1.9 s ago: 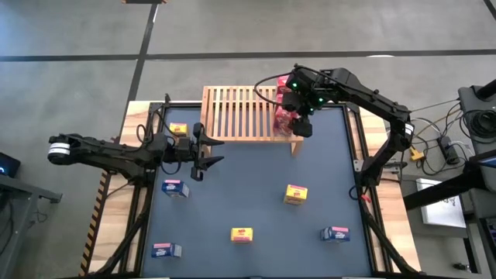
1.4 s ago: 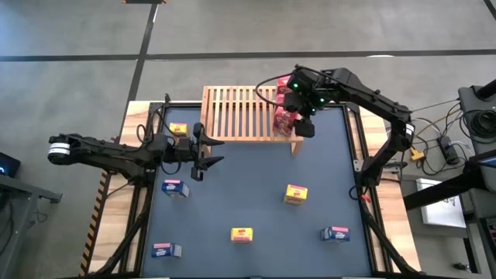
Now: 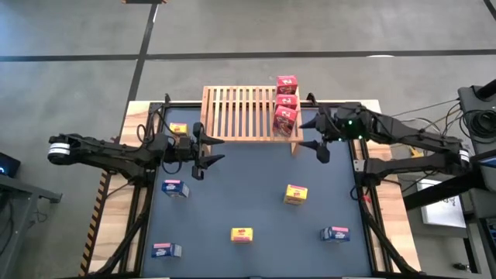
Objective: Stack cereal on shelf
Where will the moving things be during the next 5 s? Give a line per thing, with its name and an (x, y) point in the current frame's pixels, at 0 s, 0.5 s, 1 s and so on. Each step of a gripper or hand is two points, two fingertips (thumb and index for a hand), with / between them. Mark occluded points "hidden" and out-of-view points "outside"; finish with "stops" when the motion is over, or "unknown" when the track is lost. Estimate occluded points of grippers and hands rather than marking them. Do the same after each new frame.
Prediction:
robot's left gripper: (224, 142)/(224, 155) (224, 142)/(224, 155) (225, 142)/(225, 154) (225, 142)/(225, 154) (226, 141)/(226, 153) (228, 145)/(229, 156) (222, 144)/(224, 154) (212, 142)/(215, 152) (201, 142)/(204, 151) (195, 138)/(199, 147) (187, 136)/(191, 144)
robot's right gripper: (298, 143)/(299, 129) (290, 146)/(292, 134) (290, 141)/(293, 129) (290, 145)/(293, 133) (287, 158)/(288, 145) (288, 165)/(288, 150) (288, 166)/(287, 152) (289, 171)/(287, 157) (291, 175)/(287, 161) stops

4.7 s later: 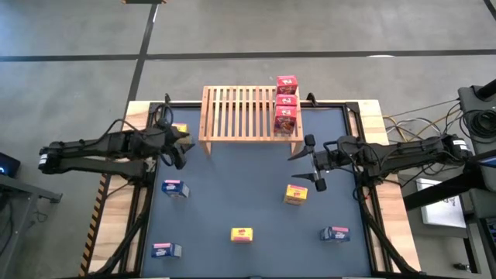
robot's left gripper: (190, 135)/(194, 144) (182, 135)/(187, 143) (181, 136)/(186, 143) (186, 144)/(190, 152) (195, 150)/(197, 156) (179, 141)/(183, 148) (169, 123)/(177, 136) (175, 118)/(181, 130) (180, 117)/(187, 130) stops

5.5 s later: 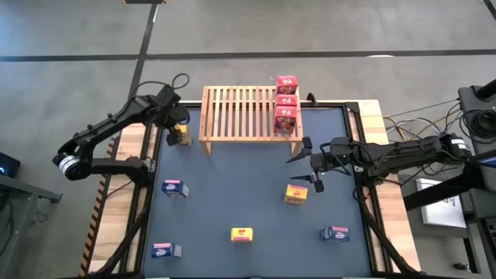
yellow cereal box: (181, 134) (181, 133) (179, 132) (181, 120) (196, 105) (214, 94) (223, 92) stops
robot's left gripper: (176, 121)/(180, 134) (175, 124)/(179, 135) (175, 125)/(177, 132) (176, 112)/(179, 120) (186, 98)/(188, 105) (210, 83)/(211, 91) (218, 86)/(218, 93) (218, 83)/(220, 95) (213, 80)/(216, 92) (205, 82)/(209, 94) (208, 88)/(214, 101)

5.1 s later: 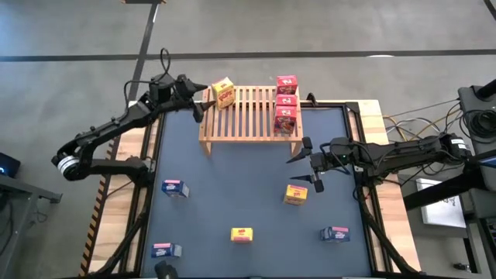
yellow cereal box: (223, 94) (223, 93) (222, 91) (235, 89) (246, 85) (248, 88) stops
human hand: outside (178, 277)/(176, 270) (181, 277)/(177, 270) (198, 275)/(196, 267) (214, 268)/(213, 254) (216, 264)/(216, 249) (216, 263)/(215, 248) (216, 263)/(215, 248) outside outside outside
robot's left gripper: (208, 88)/(215, 102) (215, 89)/(223, 101) (218, 90)/(222, 97) (232, 88)/(233, 95) (246, 85)/(246, 92) (245, 85)/(245, 92) (244, 88)/(244, 94) (243, 88)/(244, 95) (236, 89)/(236, 98) (215, 116)/(214, 125) (213, 173)/(211, 187)

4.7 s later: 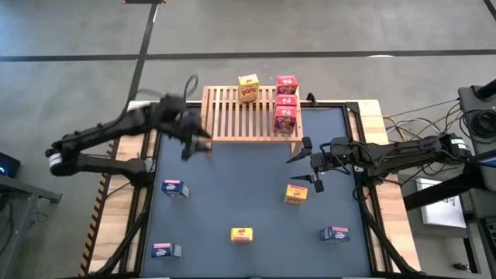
robot's left gripper: (212, 141)/(211, 151) (214, 192)/(210, 207) (221, 195)/(219, 209) (236, 191)/(235, 204) (238, 188)/(237, 200) stops
robot's right gripper: (289, 177)/(286, 164) (289, 176)/(285, 163) (288, 176)/(286, 164) (290, 178)/(287, 166) (292, 196)/(291, 183) (288, 200)/(288, 188) (291, 195)/(291, 183) (295, 194)/(296, 182) (294, 198)/(295, 187) (295, 199)/(296, 191) (293, 197)/(292, 188)

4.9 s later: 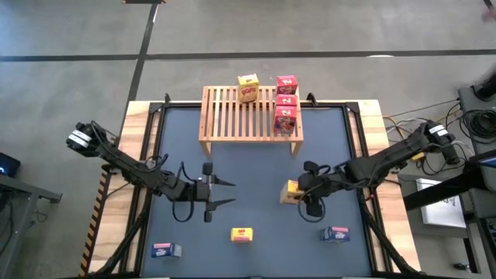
yellow cereal box: (293, 192) (280, 187) (268, 181) (258, 177) (257, 178) (255, 176) (249, 159) (244, 142) (243, 128) (245, 117) (248, 107)
robot's left gripper: (235, 186)/(235, 199) (236, 185)/(236, 198) (234, 176)/(235, 188) (240, 174)/(243, 194) (245, 167)/(251, 187) (248, 175)/(250, 186) (248, 176)/(250, 185) (242, 155)/(243, 165) (237, 113)/(238, 120) (245, 112)/(246, 119) (242, 108)/(243, 115)
robot's right gripper: (295, 198)/(294, 190) (277, 173)/(276, 163) (268, 164)/(266, 155) (260, 180)/(258, 171) (258, 181)/(256, 172) (259, 184)/(256, 175) (264, 188)/(261, 174) (290, 195)/(285, 181) (304, 200)/(297, 186) (304, 203)/(298, 189) (301, 204)/(295, 190)

